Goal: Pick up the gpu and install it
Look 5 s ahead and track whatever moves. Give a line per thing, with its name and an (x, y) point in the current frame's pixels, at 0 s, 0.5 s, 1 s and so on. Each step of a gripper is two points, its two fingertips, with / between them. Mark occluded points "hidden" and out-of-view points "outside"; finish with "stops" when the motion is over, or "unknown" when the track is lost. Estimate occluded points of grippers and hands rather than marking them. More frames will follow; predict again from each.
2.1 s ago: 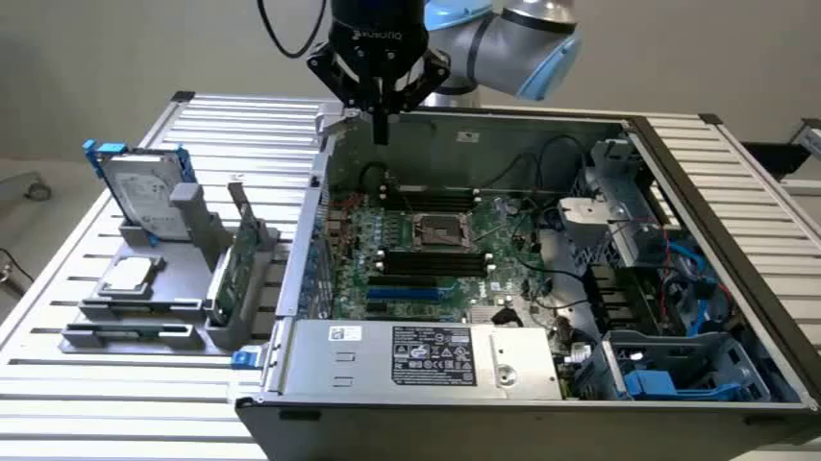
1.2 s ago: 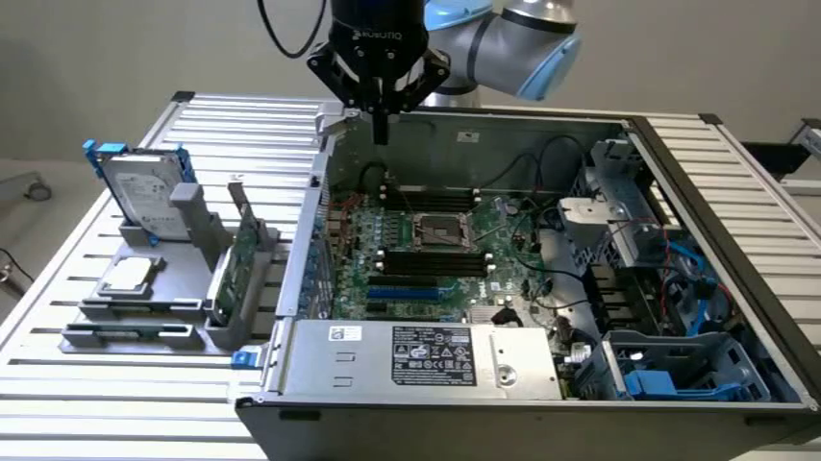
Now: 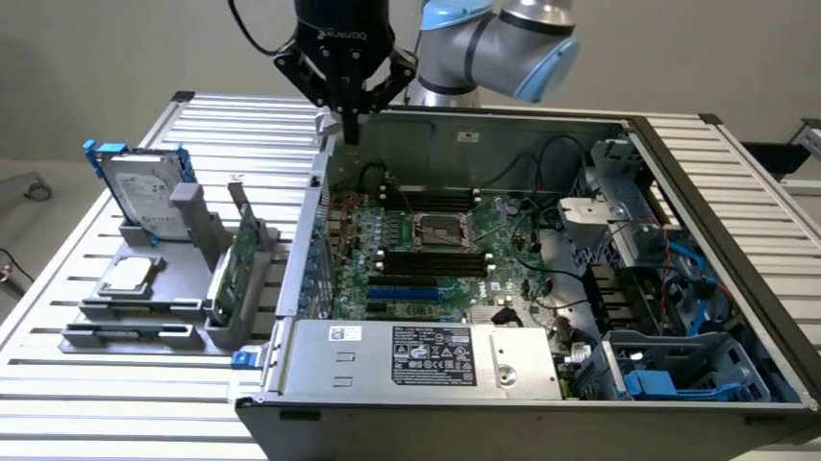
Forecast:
gripper: (352, 139)/(352, 139) (328, 139)/(328, 139) (306, 142)/(305, 142) (285, 148)/(284, 148) (265, 154)/(264, 154) (245, 159)/(244, 159) (230, 162)/(230, 162) (227, 166)/(227, 166) (224, 170)/(223, 170) (217, 173)/(216, 173) (215, 175)/(214, 175)

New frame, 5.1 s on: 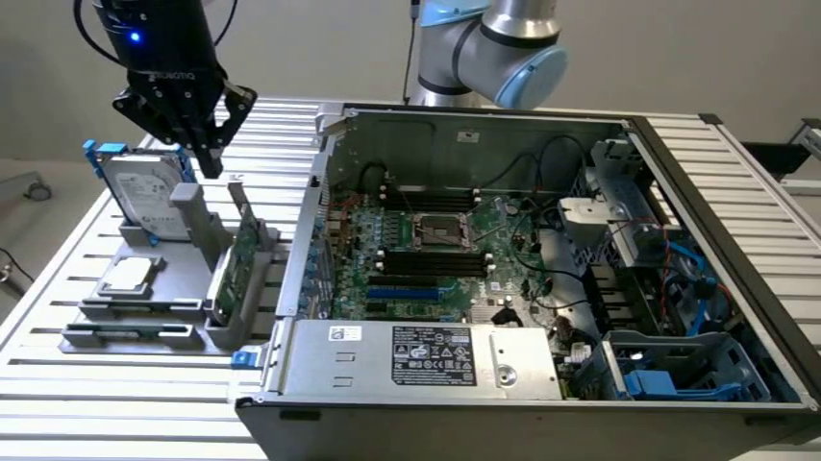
gripper: (215, 175)/(214, 175) (215, 175)/(214, 175) (215, 175)/(214, 175) (215, 175)/(214, 175) (225, 175)/(204, 175) (229, 181)/(198, 181) (227, 195)/(196, 195) (226, 207)/(195, 207) (226, 217)/(195, 217) (227, 225)/(197, 225) (229, 231)/(199, 231)

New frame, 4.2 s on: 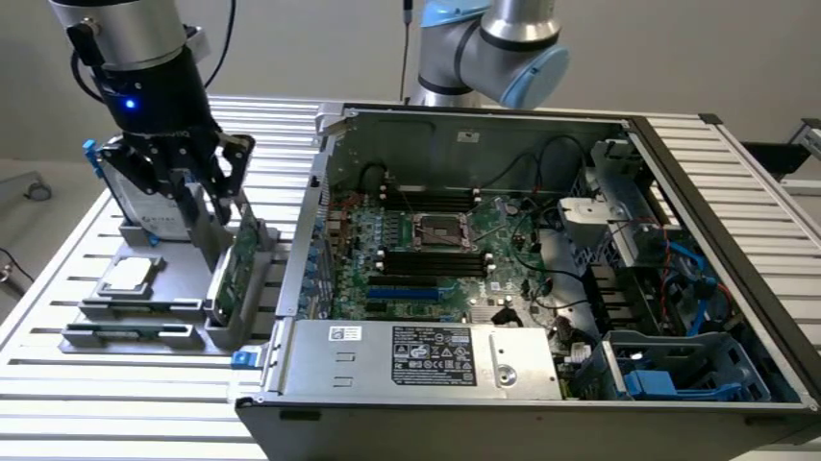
gripper: (226, 220)/(196, 220) (228, 227)/(198, 227) (229, 234)/(200, 234) (231, 240)/(202, 240) (233, 245)/(204, 245) (235, 250)/(207, 250) (237, 255)/(209, 255) stops

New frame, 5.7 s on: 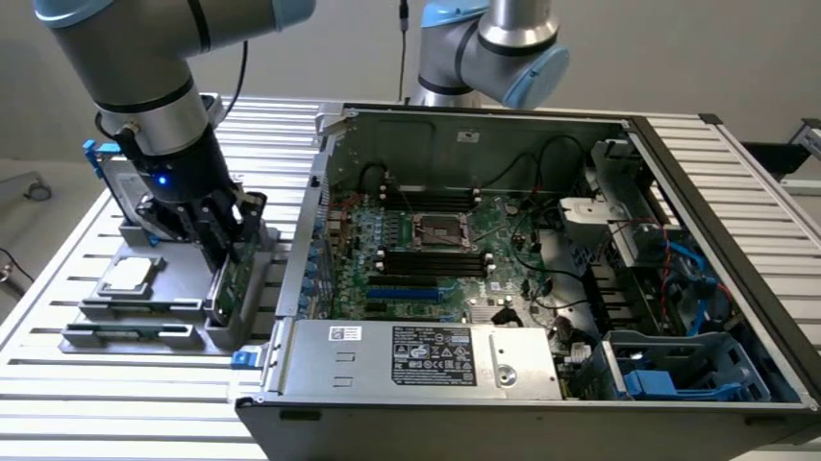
green and black graphics card: (235, 266) (234, 266) (233, 266) (233, 266) (232, 265) (229, 261) (225, 254) (219, 245) (214, 233) (212, 219) (213, 205)
gripper: (239, 258)/(219, 258) (236, 258)/(222, 258) (236, 258)/(222, 258) (236, 258)/(222, 258) (235, 257)/(222, 257) (233, 251)/(220, 251) (229, 241)/(215, 241) (224, 228)/(209, 228) (219, 213)/(204, 213) (215, 198)/(199, 198) (217, 182)/(201, 182)

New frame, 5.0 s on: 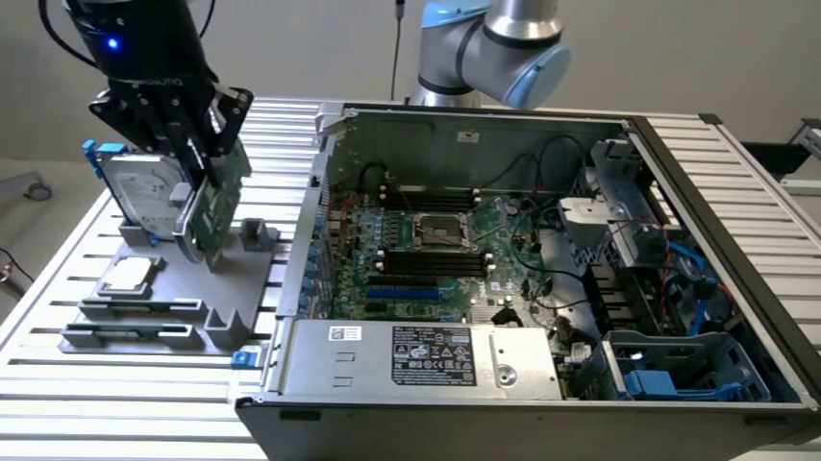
green and black graphics card: (213, 205) (222, 188) (233, 171) (248, 158) (267, 150) (290, 148) (312, 149) (335, 150) (360, 154) (387, 159) (414, 164)
gripper: (217, 182)/(201, 182) (227, 164)/(210, 164) (238, 146)/(221, 145) (254, 129)/(236, 128) (274, 119)/(256, 118) (299, 117)/(280, 116) (324, 118)/(306, 117) (349, 118)/(331, 117) (374, 119)/(356, 119) (398, 126)/(380, 125) (422, 133)/(405, 132)

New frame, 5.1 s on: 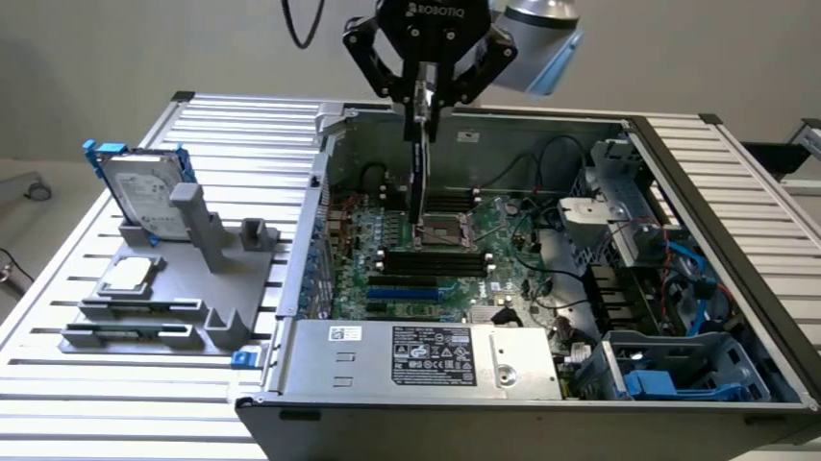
green and black graphics card: (419, 165) (432, 169) (444, 174) (457, 178) (457, 178) (458, 179) (459, 179) stops
gripper: (427, 135)/(409, 134) (449, 142)/(433, 141) (463, 147)/(446, 146) (463, 147)/(446, 146) (463, 147)/(446, 146) (463, 148)/(446, 147) (464, 147)/(448, 147) (464, 145)/(448, 146) (464, 146)/(448, 147) (463, 148)/(448, 150) (462, 151)/(447, 154)

